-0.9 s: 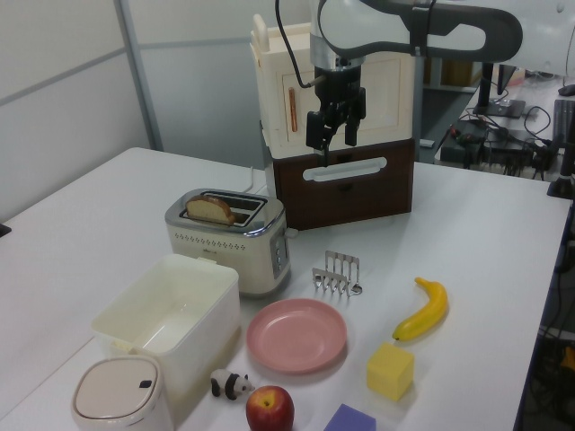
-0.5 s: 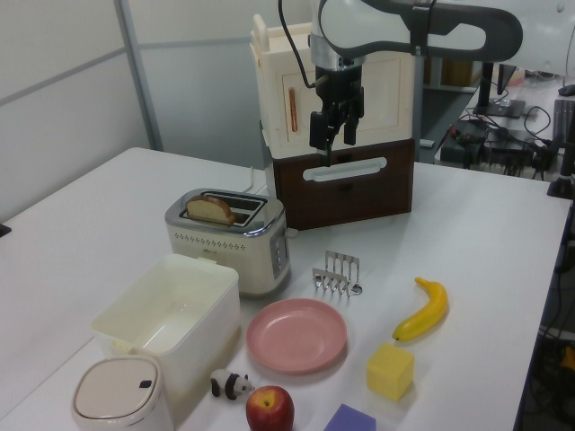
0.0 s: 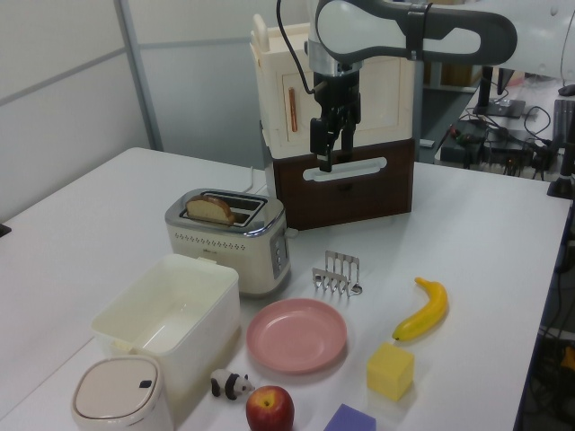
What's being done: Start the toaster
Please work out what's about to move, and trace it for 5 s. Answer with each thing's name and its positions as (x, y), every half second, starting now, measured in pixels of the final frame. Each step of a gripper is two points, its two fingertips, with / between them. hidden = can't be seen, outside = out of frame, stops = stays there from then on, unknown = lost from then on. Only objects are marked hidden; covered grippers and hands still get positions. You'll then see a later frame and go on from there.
toaster lever: (291, 233) (291, 233) (291, 233) (291, 233) (291, 233) (291, 233) (291, 233) (291, 233) (291, 233) (291, 236) (292, 245)
gripper: (346, 150)/(325, 170) (339, 163)/(333, 169) (332, 163)/(331, 164) (309, 177)/(309, 177) (300, 197)/(300, 198) (301, 205)/(301, 205) (302, 223)/(302, 223) (299, 226)/(298, 227) (292, 231)/(291, 231) (291, 232)/(291, 233) (294, 242)/(294, 242)

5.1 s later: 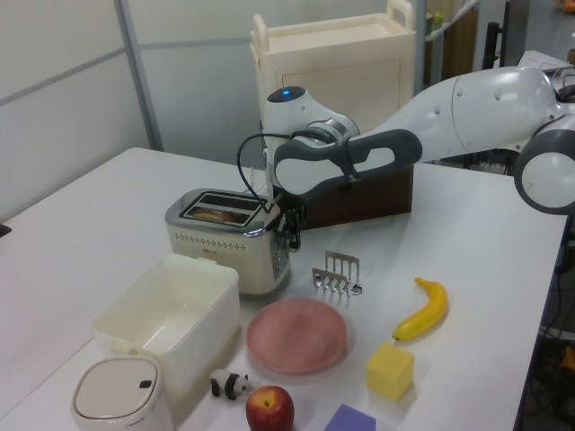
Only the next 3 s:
toaster lever: (293, 249) (293, 255) (293, 255) (293, 253) (291, 232) stops
slice of bread: (214, 223) (215, 225) (215, 225) (214, 224) (209, 212) stops
gripper: (295, 245)/(294, 245) (295, 250)/(295, 250) (295, 251)/(295, 251) (295, 248)/(294, 250) (316, 201)/(314, 204) (341, 170)/(329, 186) (355, 150)/(329, 174)

